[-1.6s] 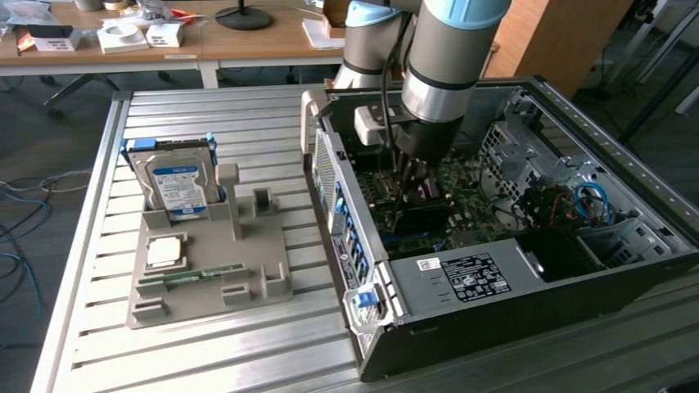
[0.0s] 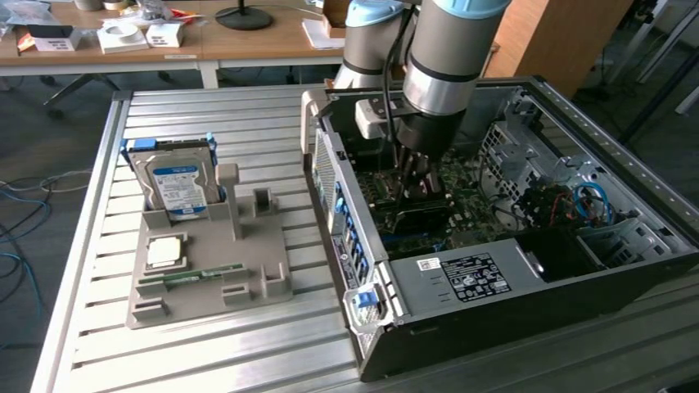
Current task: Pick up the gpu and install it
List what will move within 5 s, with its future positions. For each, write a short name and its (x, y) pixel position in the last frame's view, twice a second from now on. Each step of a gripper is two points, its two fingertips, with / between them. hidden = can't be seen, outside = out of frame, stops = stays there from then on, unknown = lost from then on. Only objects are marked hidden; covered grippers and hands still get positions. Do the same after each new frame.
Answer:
gripper: (404, 202)/(404, 202) (404, 199)/(405, 199) (405, 198)/(405, 199) (404, 198)/(404, 199) (402, 199)/(402, 199) (401, 199)/(401, 199) (397, 200)/(397, 200) (390, 201)/(390, 201) (384, 202)/(384, 202) stops

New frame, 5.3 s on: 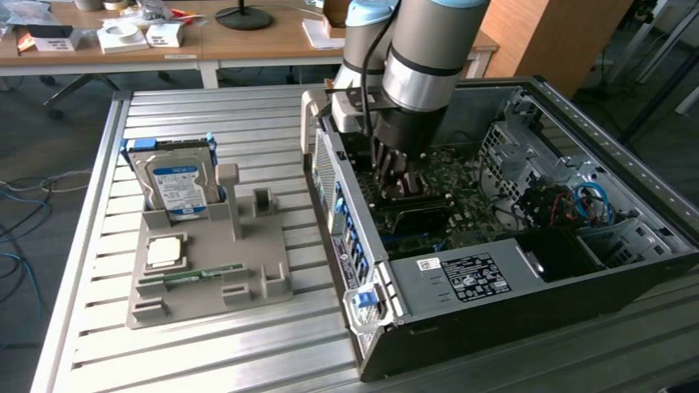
gripper: (381, 203)/(381, 203) (380, 201)/(380, 201) (380, 200)/(380, 201) (380, 200)/(380, 201) (377, 201)/(377, 201) (374, 201)/(374, 201) (371, 201)/(371, 202) stops

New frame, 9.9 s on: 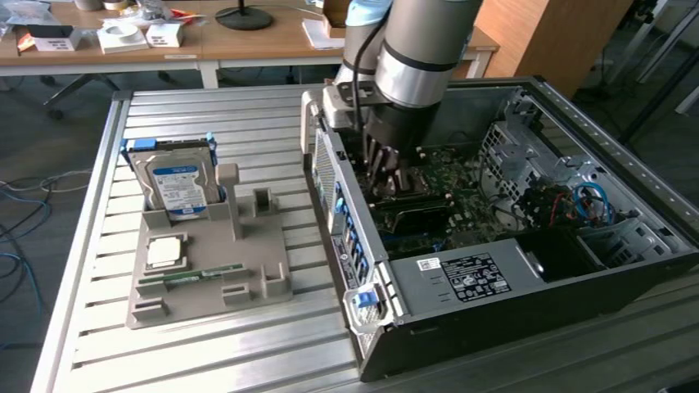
gripper: (372, 200)/(372, 200) (379, 198)/(379, 199) (386, 197)/(386, 197) (392, 195)/(392, 196) (397, 194)/(397, 195) (402, 193)/(402, 194) stops

